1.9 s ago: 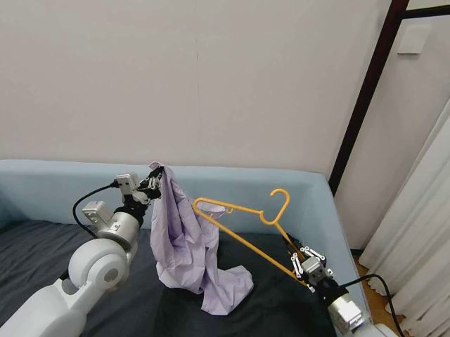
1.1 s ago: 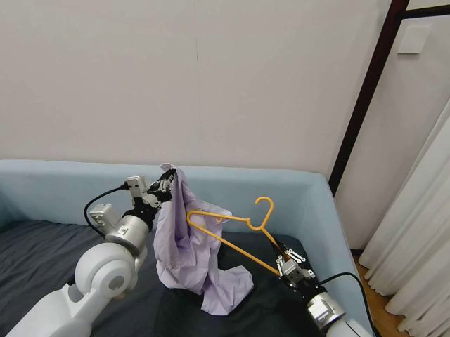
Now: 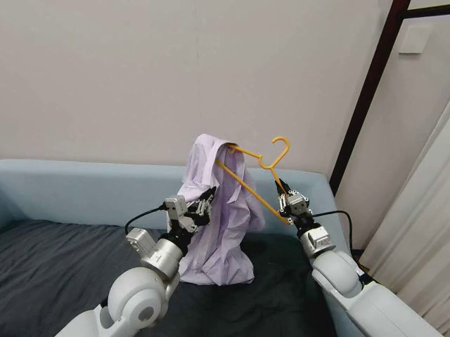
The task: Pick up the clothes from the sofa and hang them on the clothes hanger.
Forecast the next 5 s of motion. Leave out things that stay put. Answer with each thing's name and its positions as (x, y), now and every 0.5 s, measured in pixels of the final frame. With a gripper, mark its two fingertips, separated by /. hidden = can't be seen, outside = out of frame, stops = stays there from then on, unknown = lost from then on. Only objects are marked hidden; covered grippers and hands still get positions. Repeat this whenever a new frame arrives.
lavender shirt: (218, 214) (208, 201) (198, 189) (196, 186) (201, 193) (206, 208) (193, 217) (178, 223) (174, 225) (176, 225) (179, 226)
orange plastic hanger: (250, 175) (247, 163) (244, 151) (244, 147) (247, 151) (243, 160) (228, 174) (210, 184) (207, 185) (211, 180) (214, 176)
robot's left gripper: (213, 191)/(213, 191) (215, 149)/(215, 149) (222, 175)/(223, 175) (223, 179)/(223, 179) (195, 180)/(205, 181) (160, 158)/(187, 166) (157, 137)/(179, 155) (164, 151)/(174, 174) (174, 162)/(181, 183) (176, 174)/(178, 181) (176, 182)/(176, 184)
robot's right gripper: (279, 183)/(278, 183) (269, 180)/(267, 181) (271, 156)/(270, 157) (273, 164)/(272, 164) (274, 162)/(273, 162) (274, 168)/(273, 169) (248, 180)/(247, 181) (234, 187)/(233, 188) (238, 186)/(237, 187) (245, 181)/(243, 182) (245, 175)/(243, 176)

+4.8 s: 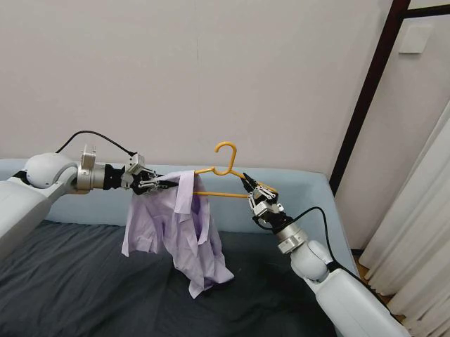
lavender shirt: (179, 226) (180, 225) (182, 223) (179, 220) (173, 221) (175, 220) (188, 214) (202, 208) (208, 208) (205, 215) (205, 218)
orange plastic hanger: (214, 179) (214, 172) (216, 163) (215, 155) (209, 155) (208, 158) (219, 155) (226, 148) (228, 138) (231, 136) (237, 137)
robot's left gripper: (175, 181)/(175, 183) (177, 182)/(177, 184) (175, 172)/(175, 173) (177, 169)/(177, 170) (165, 170)/(166, 171) (161, 173)/(162, 174) (165, 171)/(166, 172) (180, 159)/(181, 161) (183, 154)/(184, 156) (187, 155)/(188, 156) (191, 156)/(192, 158)
robot's right gripper: (245, 176)/(244, 177) (246, 173)/(241, 176) (247, 202)/(230, 209) (228, 225)/(214, 217) (206, 226)/(199, 222) (205, 227)/(205, 226) (249, 184)/(249, 184) (275, 162)/(275, 162) (279, 165)/(279, 165) (270, 193)/(261, 192) (257, 244)/(235, 252)

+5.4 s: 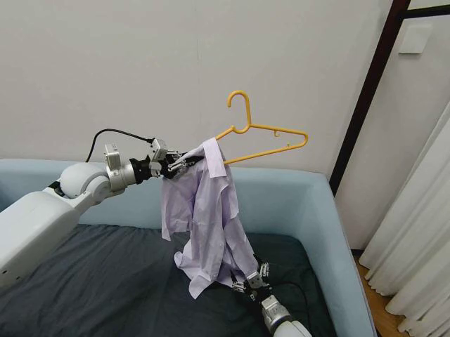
lavender shirt: (207, 218) (208, 214) (207, 215) (209, 216) (214, 211) (226, 209) (226, 210) (228, 207) (229, 204) (232, 202) (235, 198)
orange plastic hanger: (243, 136) (245, 131) (240, 130) (240, 130) (243, 125) (243, 136) (238, 149) (237, 152) (232, 153) (229, 148) (234, 136)
robot's left gripper: (199, 155)/(200, 157) (200, 152)/(201, 153) (193, 151)/(194, 153) (197, 152)/(198, 153) (198, 151)/(199, 152) (196, 160)/(197, 161) (193, 166)/(194, 167) (192, 168)/(192, 170) (191, 163)/(192, 165) (188, 159)/(189, 161) (200, 150)/(201, 151)
robot's right gripper: (254, 257)/(233, 270) (250, 253)/(233, 262) (236, 240)/(230, 242) (250, 231)/(250, 231) (270, 194)/(270, 194) (296, 152)/(296, 152) (307, 140)/(307, 140) (312, 129)/(312, 129) (321, 121)/(321, 121) (296, 143)/(296, 143) (263, 209)/(263, 209)

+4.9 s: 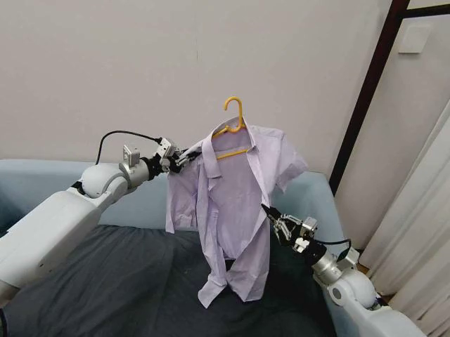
lavender shirt: (234, 199) (240, 196) (244, 198) (245, 222) (248, 239) (253, 245) (253, 248) (258, 238) (265, 226) (274, 212) (290, 192)
orange plastic hanger: (233, 136) (241, 137) (249, 145) (254, 180) (259, 203) (263, 212) (263, 216) (267, 201) (272, 183) (279, 161) (299, 127)
robot's left gripper: (197, 151)/(198, 152) (205, 147)/(206, 149) (207, 160)/(208, 162) (207, 179)/(207, 181) (221, 198)/(221, 200) (223, 202)/(223, 204) (222, 206)/(221, 208) (207, 171)/(208, 185) (192, 153)/(211, 170) (215, 176)/(241, 186) (225, 178)/(250, 188)
robot's right gripper: (265, 205)/(265, 205) (266, 224)/(262, 228) (303, 182)/(294, 195) (317, 181)/(305, 199) (309, 208)/(302, 229) (305, 229)/(303, 242) (303, 237)/(303, 239) (308, 223)/(308, 224) (308, 202)/(308, 203) (313, 193)/(312, 194) (332, 158)/(330, 159)

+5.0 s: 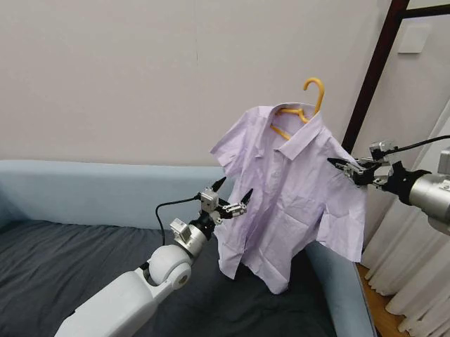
lavender shirt: (290, 192) (316, 179) (308, 195) (281, 186) (276, 173) (256, 165) (252, 160) (248, 165) (253, 168) (260, 168) (268, 167)
orange plastic hanger: (299, 127) (328, 110) (321, 146) (287, 137) (283, 103) (263, 93) (253, 93) (247, 92) (253, 92) (262, 93) (272, 93)
robot's left gripper: (225, 178)/(250, 188) (245, 187)/(270, 198) (235, 182)/(261, 191) (222, 186)/(247, 195) (213, 166)/(237, 172) (215, 149)/(240, 152) (201, 119)/(226, 117) (207, 112)/(225, 110) (214, 110)/(219, 109) (238, 103)/(238, 103) (241, 121)/(243, 122)
robot's right gripper: (332, 158)/(330, 159) (357, 141)/(355, 141) (344, 173)/(342, 173) (303, 160)/(302, 160) (310, 132)/(309, 133) (290, 121)/(288, 122) (282, 119)/(280, 119) (278, 119)/(276, 120) (282, 119)/(281, 119) (289, 125)/(288, 126) (299, 120)/(297, 121)

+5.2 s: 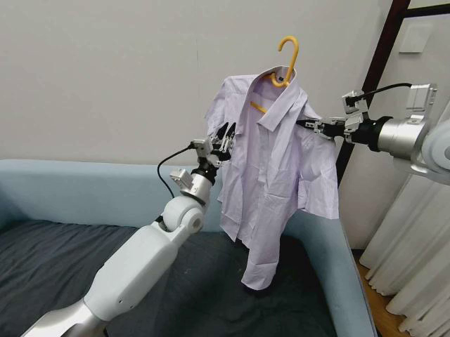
lavender shirt: (271, 167) (281, 166) (291, 165) (309, 155) (323, 139) (337, 123) (358, 123) (374, 134) (375, 130) (379, 128) (383, 125)
orange plastic hanger: (276, 93) (289, 92) (302, 90) (319, 75) (342, 55) (365, 35) (391, 28) (411, 36) (415, 36) (412, 36) (418, 37)
robot's left gripper: (227, 125)/(234, 125) (194, 168)/(215, 169) (178, 222)/(202, 223) (172, 229)/(196, 227) (169, 226)/(194, 223) (170, 221)/(193, 217) (171, 220)/(194, 217) (169, 221)/(193, 217) (166, 220)/(190, 216) (160, 220)/(184, 216) (159, 219)/(183, 215)
robot's right gripper: (302, 120)/(300, 120) (310, 119)/(308, 120) (320, 116)/(318, 116) (341, 96)/(339, 96) (356, 55)/(353, 55) (379, 38)/(376, 37) (407, 46)/(404, 46) (424, 74)/(421, 74) (421, 65)/(417, 66) (411, 65)/(408, 66) (417, 64)/(415, 65)

